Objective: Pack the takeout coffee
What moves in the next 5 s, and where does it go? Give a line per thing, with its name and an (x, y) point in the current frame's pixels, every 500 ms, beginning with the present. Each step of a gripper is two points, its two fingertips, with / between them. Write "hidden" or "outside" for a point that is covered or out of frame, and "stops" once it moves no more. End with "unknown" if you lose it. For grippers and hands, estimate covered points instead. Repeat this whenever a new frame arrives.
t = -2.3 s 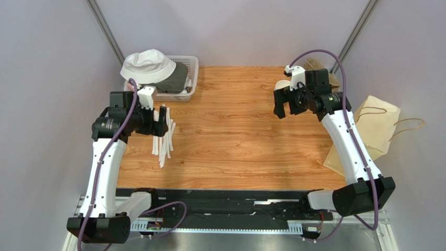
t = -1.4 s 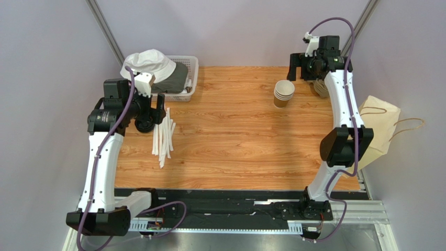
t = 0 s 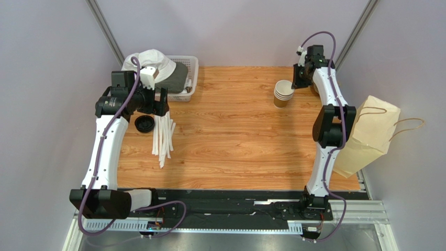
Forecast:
brown paper cup: (284, 91) (283, 91) (283, 93) (282, 94) (282, 95) (283, 91) (283, 85) (270, 87) (237, 124) (232, 130) (231, 134)
robot's left gripper: (149, 104)/(168, 108) (149, 104)/(169, 108) (150, 104)/(169, 108) (150, 104)/(170, 108) (151, 104)/(170, 109) (152, 104)/(171, 109) (152, 104)/(171, 109) (154, 99)/(173, 103) (143, 112)/(160, 110) (139, 122)/(158, 120) (136, 130)/(155, 128)
robot's right gripper: (293, 88)/(295, 88) (294, 88)/(294, 88) (294, 88)/(294, 88) (291, 90)/(294, 90) (292, 90)/(294, 90) (293, 88)/(293, 88) (295, 82)/(295, 82) (283, 73)/(283, 73) (242, 120)/(242, 120) (239, 122)/(239, 122) (236, 126)/(239, 124)

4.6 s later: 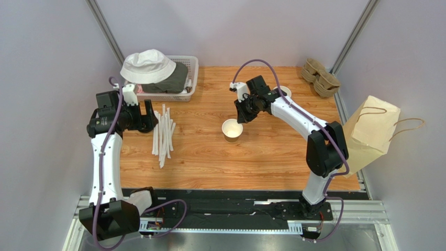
black cup lid: (144, 123) (144, 123) (144, 123) (144, 123) (144, 123) (143, 122) (142, 120) (158, 115) (178, 122) (198, 142) (200, 142)
robot's left gripper: (138, 123)/(157, 121) (135, 128)/(154, 127) (131, 123)/(143, 123) (128, 127)/(136, 125) (132, 126)/(139, 123) (134, 125)/(138, 123) (134, 122)/(134, 122) (134, 111)/(134, 111) (179, 121)/(179, 121) (195, 140)/(195, 140) (197, 140)/(197, 140)
robot's right gripper: (238, 122)/(238, 122) (235, 127)/(240, 123) (232, 110)/(244, 102) (233, 109)/(246, 101) (236, 108)/(248, 100) (236, 107)/(249, 100) (238, 108)/(250, 100) (234, 106)/(246, 97) (213, 139)/(209, 116) (210, 153)/(201, 134) (200, 150)/(198, 147)

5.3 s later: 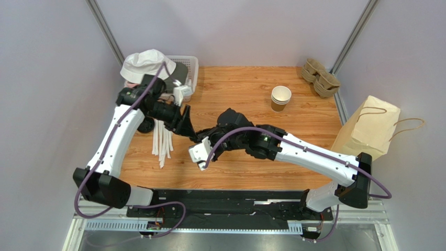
black cup lid: (201, 137) (210, 129) (210, 138) (213, 138) (217, 125) (217, 110) (216, 105) (216, 105) (220, 110) (228, 125) (233, 132)
robot's left gripper: (189, 132)/(195, 136) (175, 121)/(184, 142) (197, 126)/(200, 143) (208, 136)/(208, 142) (213, 129)/(215, 131) (213, 111)/(215, 110) (212, 107)/(215, 107) (212, 106)/(215, 106) (207, 111)/(217, 107) (179, 122)/(191, 118) (178, 134)/(189, 126)
robot's right gripper: (201, 141)/(199, 137) (209, 130)/(210, 125) (209, 141)/(209, 137) (210, 138)/(210, 134) (227, 106)/(233, 99) (233, 106)/(238, 104) (226, 103)/(230, 102) (224, 103)/(227, 103) (228, 103)/(228, 103) (238, 109)/(238, 109) (235, 125)/(235, 125)

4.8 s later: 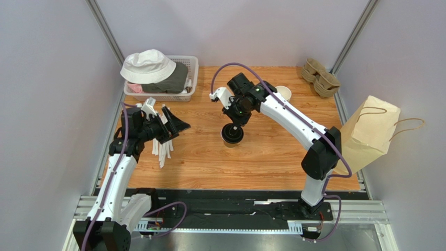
robot's left gripper: (178, 133)/(189, 125) (179, 134)/(189, 126) (179, 134)/(189, 126) (179, 134)/(190, 126) (179, 134)/(190, 126) (179, 134)/(190, 125) (205, 125)/(211, 123) (230, 123)/(230, 123) (231, 128)/(231, 128) (230, 132)/(230, 132) (228, 133)/(228, 133)
robot's right gripper: (237, 125)/(237, 125) (236, 124)/(236, 124) (234, 122)/(234, 122) (235, 125)/(235, 125) (233, 126)/(234, 124) (231, 127)/(234, 121) (246, 114)/(249, 112) (236, 127)/(236, 127) (234, 132)/(234, 132) stops

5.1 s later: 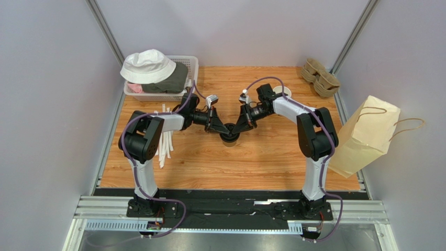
robot's left gripper: (228, 133)/(228, 133) (228, 133)/(228, 133) (232, 134)/(232, 134) (229, 121)/(229, 121) (230, 125)/(230, 125) (231, 127)/(231, 127) (230, 127)/(230, 127) (231, 129)/(231, 129) (219, 120)/(220, 119) (216, 129)/(217, 129) (218, 130)/(218, 130)

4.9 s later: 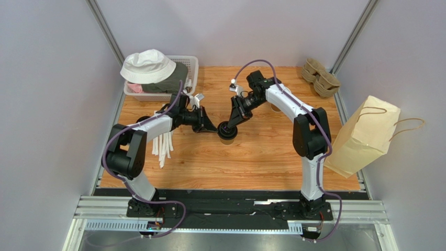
robot's left gripper: (218, 131)/(218, 131) (219, 128)/(219, 128) (220, 128)/(220, 128) (220, 128)/(220, 128) (218, 124)/(219, 123) (216, 119)/(220, 118) (214, 121)/(218, 119) (203, 121)/(210, 118) (197, 127)/(203, 123) (190, 123)/(196, 119) (181, 119)/(186, 115)
robot's right gripper: (229, 126)/(231, 126) (230, 130)/(231, 130) (230, 131)/(231, 131) (230, 132)/(230, 132) (228, 130)/(230, 130) (236, 129)/(238, 129) (238, 131)/(240, 131) (232, 133)/(236, 133) (228, 134)/(234, 134) (236, 138)/(242, 135) (232, 136)/(236, 126)

